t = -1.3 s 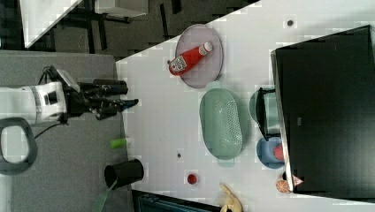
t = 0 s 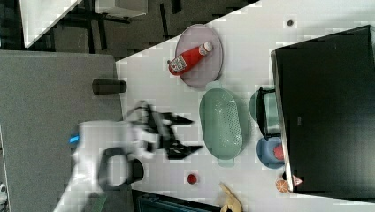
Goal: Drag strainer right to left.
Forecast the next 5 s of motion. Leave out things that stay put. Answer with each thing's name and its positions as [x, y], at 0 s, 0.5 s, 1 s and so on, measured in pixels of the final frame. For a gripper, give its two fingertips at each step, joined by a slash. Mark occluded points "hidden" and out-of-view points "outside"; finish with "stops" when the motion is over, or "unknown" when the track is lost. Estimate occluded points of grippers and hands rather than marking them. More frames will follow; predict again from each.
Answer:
green oval strainer: [221, 124] [221, 124] [221, 124] [220, 124] [209, 127] [199, 130] [187, 132] [175, 134] [165, 133] [157, 132] [151, 134]
black robot gripper: [194, 122]/[203, 146] [212, 119]/[218, 142] [219, 116]/[224, 140] [218, 115]/[221, 139] [207, 118]/[210, 141] [196, 121]/[198, 142] [185, 124]/[186, 144] [173, 126]/[175, 146] [164, 125]/[166, 144] [156, 123]/[158, 141] [154, 130]/[156, 148]

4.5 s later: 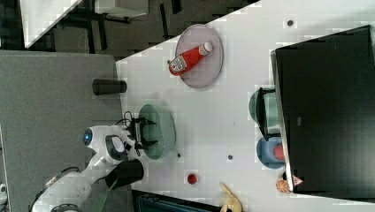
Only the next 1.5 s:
black robot gripper: [156, 123]/[158, 141] [155, 131]/[157, 148] [130, 114]/[136, 135] [107, 100]/[118, 123]

